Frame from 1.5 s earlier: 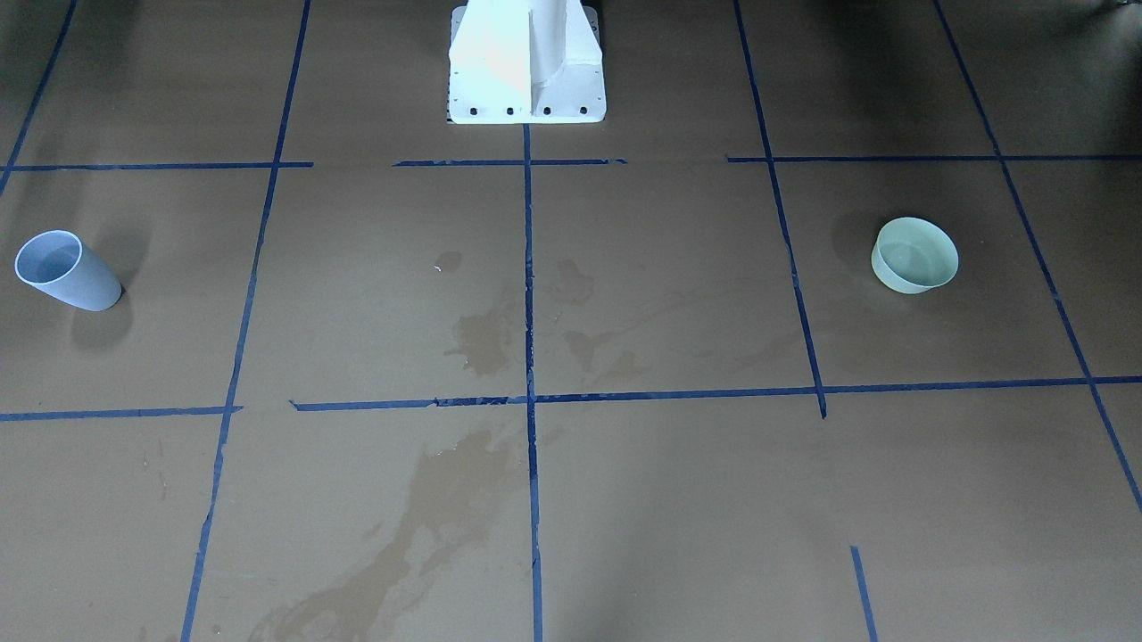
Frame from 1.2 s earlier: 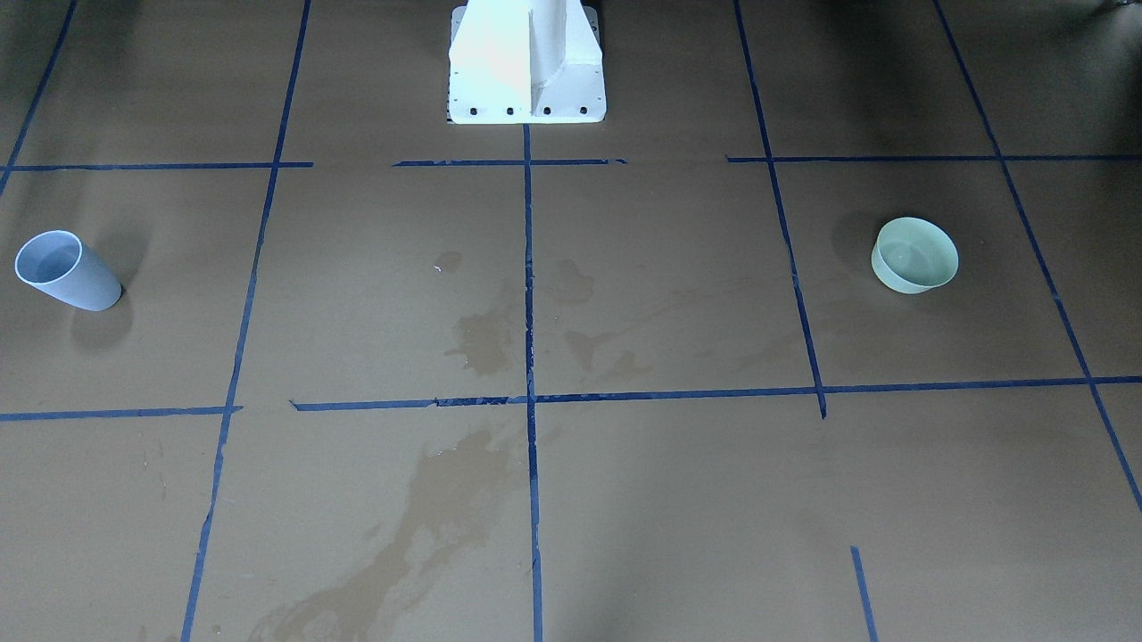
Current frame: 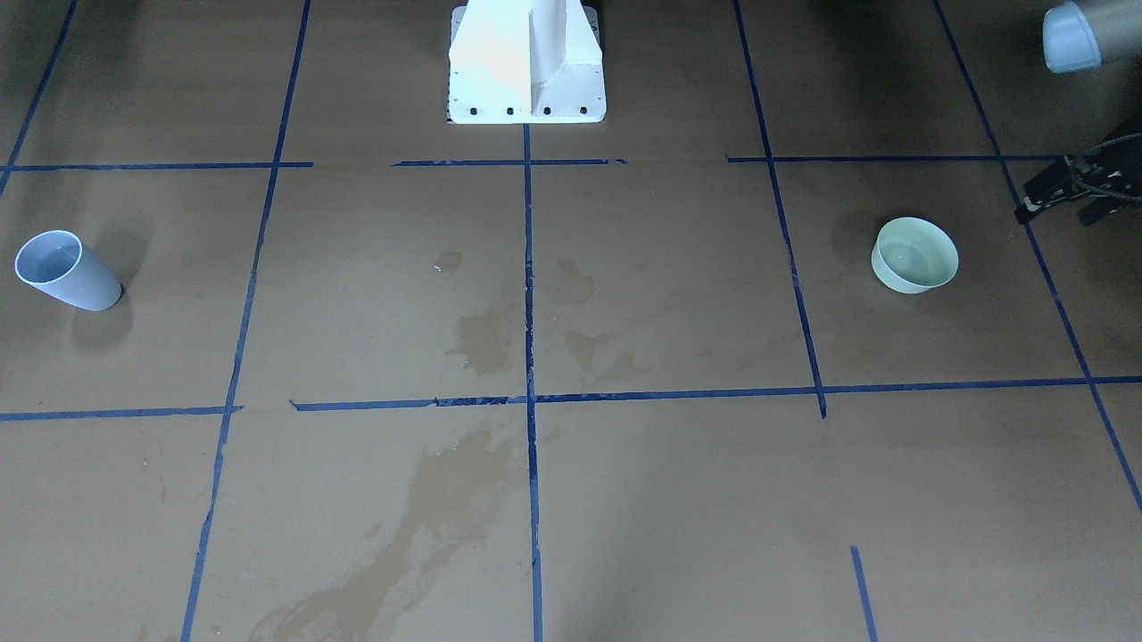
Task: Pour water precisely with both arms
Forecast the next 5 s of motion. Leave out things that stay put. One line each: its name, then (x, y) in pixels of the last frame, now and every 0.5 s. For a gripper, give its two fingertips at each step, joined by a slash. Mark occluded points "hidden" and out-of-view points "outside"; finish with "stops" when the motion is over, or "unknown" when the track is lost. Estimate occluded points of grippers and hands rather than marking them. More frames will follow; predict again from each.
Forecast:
pale green bowl: (914, 255) (914, 255) (914, 255) (901, 256) (864, 258) (827, 260) (701, 272) (574, 283) (526, 286) stops
robot's left gripper: (1081, 221)/(1022, 220) (998, 244)/(948, 243) (967, 253)/(919, 253) (948, 258)/(927, 258) (927, 257)/(925, 257) (856, 267)/(854, 267) (679, 262)/(677, 262) (576, 290)/(574, 290) (558, 287)/(556, 287) (572, 288)/(547, 290) (621, 266)/(560, 269)

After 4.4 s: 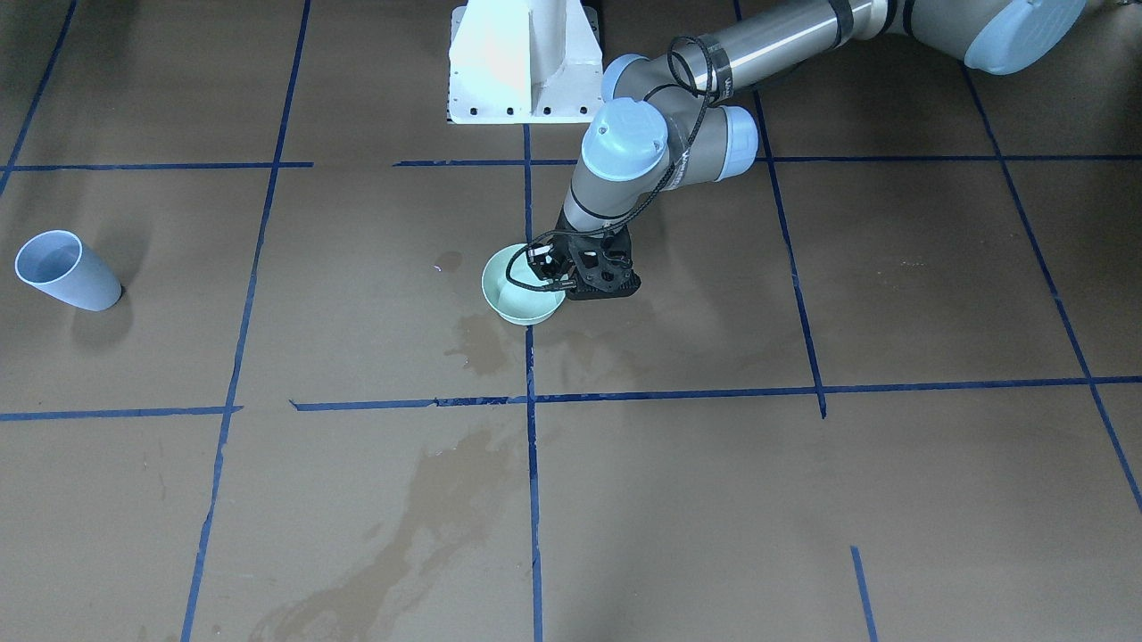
robot's left gripper: (568, 287)/(550, 289) (604, 276)/(544, 280) (690, 247)/(627, 246) (789, 255)/(724, 252) stops
robot's right gripper: outside outside outside outside outside (28, 190)/outside (72, 194)/(3, 206) (99, 217)/(30, 227) (117, 235)/(49, 241) (119, 253)/(50, 257) (120, 263)/(51, 268)

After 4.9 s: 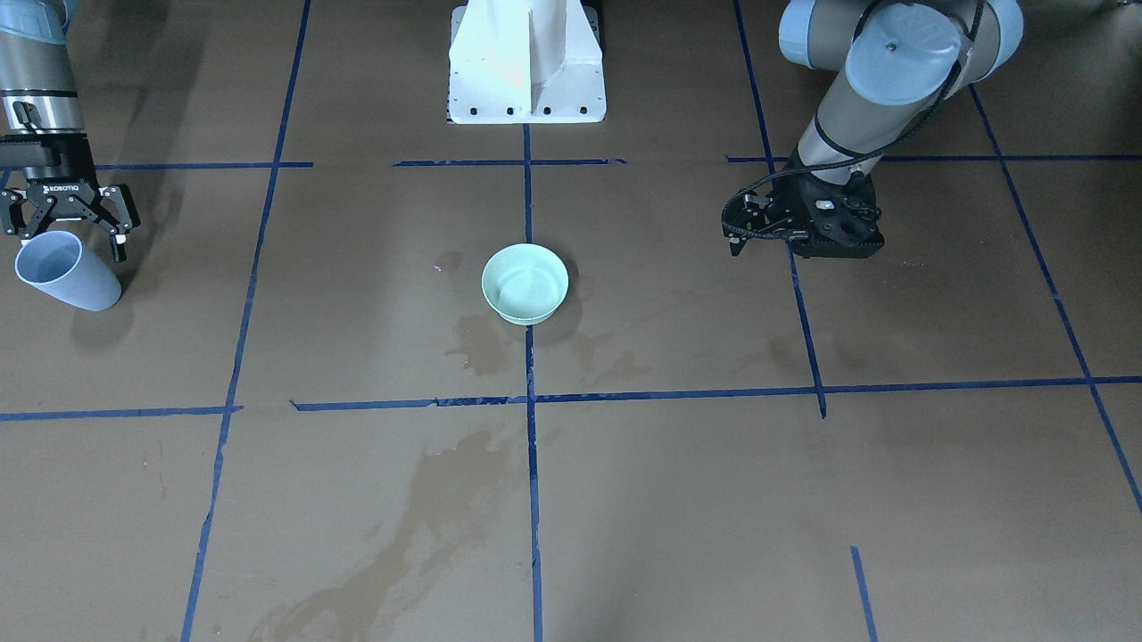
light blue cup: (68, 271) (67, 272) (65, 273) (64, 275) (62, 275) (60, 276) (64, 271) (100, 263) (181, 273) (272, 280) (352, 281)
robot's right gripper: (120, 260)/(50, 264) (124, 268)/(56, 273) (109, 274)/(39, 278) (109, 281)/(39, 285) (109, 284)/(38, 287) (99, 290)/(38, 292) (101, 282)/(36, 287) (134, 261)/(64, 272) (214, 275)/(143, 286) (313, 296)/(245, 307) (402, 286)/(339, 288)

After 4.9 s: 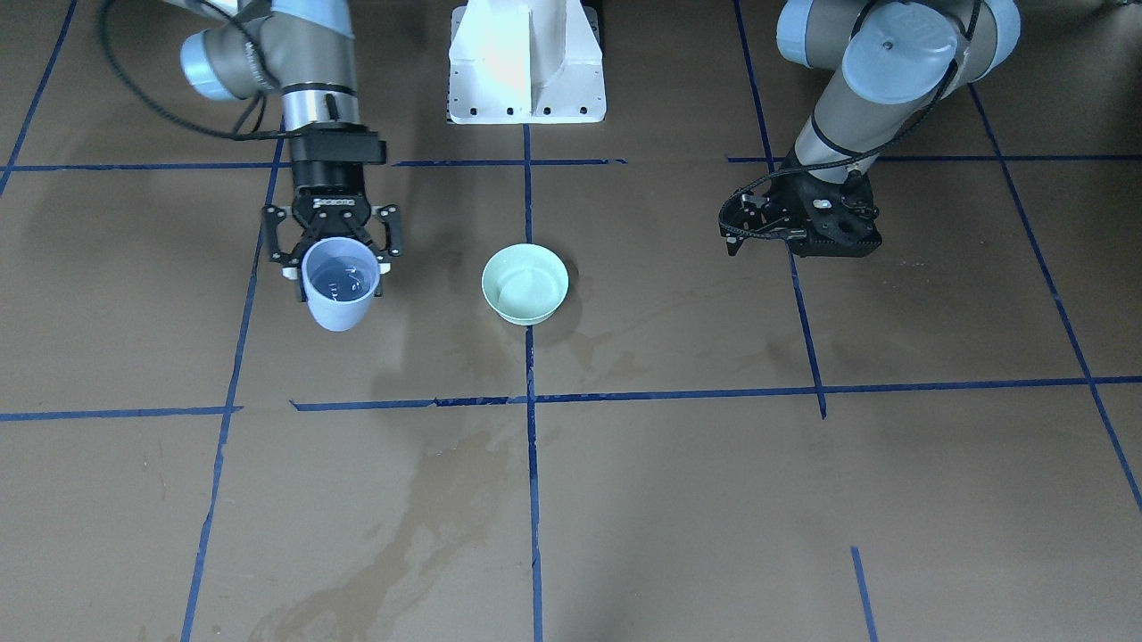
light blue cup: (341, 284) (377, 276) (414, 268) (439, 262) (438, 260) (437, 259) stops
robot's right gripper: (375, 295)/(309, 300) (442, 262)/(386, 256) (459, 270)/(412, 260) (458, 278)/(416, 266) (457, 275)/(420, 262) (457, 274)/(422, 261) (457, 273)/(425, 259) stops

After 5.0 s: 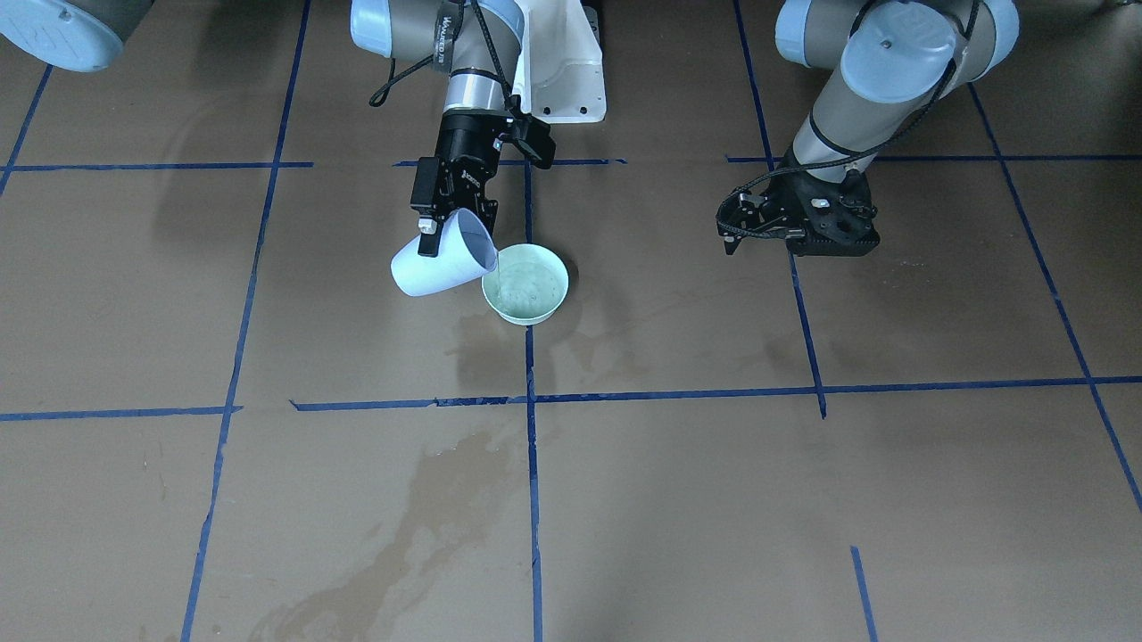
light blue cup: (444, 253) (449, 251) (454, 247) (462, 241) (424, 242) (367, 251) (292, 262) (197, 269) (150, 282) (116, 293) (87, 303)
robot's right gripper: (461, 270)/(430, 256) (465, 269)/(433, 254) (474, 263)/(438, 248) (484, 257)/(437, 246) (456, 255)/(397, 251) (411, 267)/(346, 265) (335, 283)/(264, 280) (243, 285)/(171, 286) (193, 295)/(122, 298) (154, 308)/(87, 314) (130, 311)/(65, 319)

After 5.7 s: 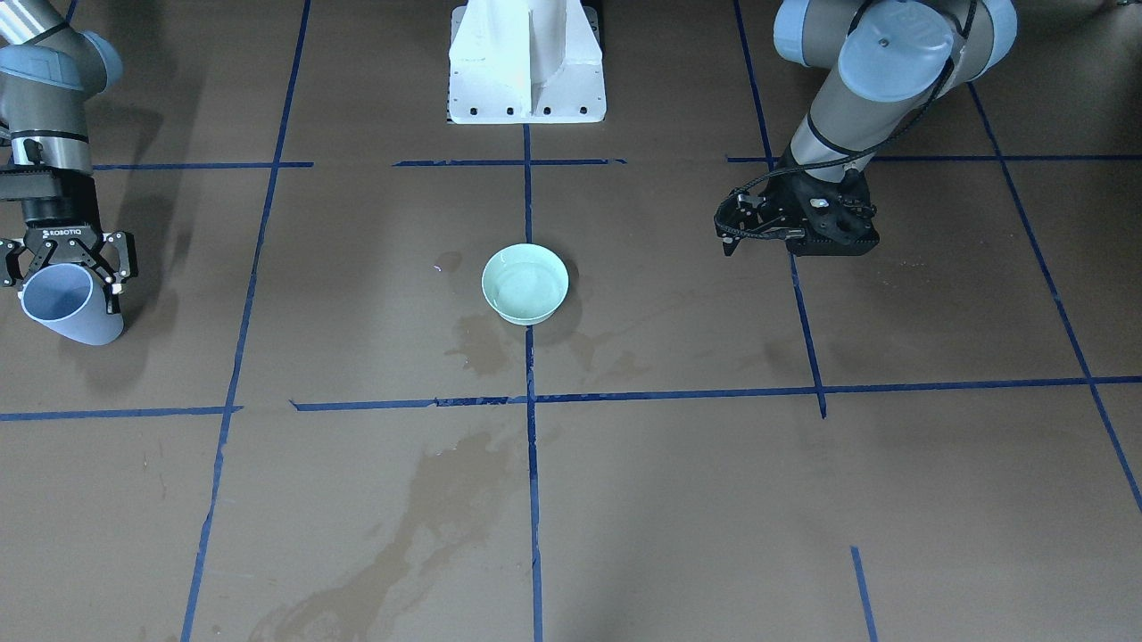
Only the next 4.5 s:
robot's right gripper: (113, 313)/(48, 319) (115, 313)/(50, 320) (117, 312)/(52, 319) (118, 310)/(52, 318) (124, 308)/(50, 316) (119, 305)/(45, 316) (121, 302)/(49, 314) (114, 282)/(47, 297) (80, 252)/(14, 271) (53, 248)/outside

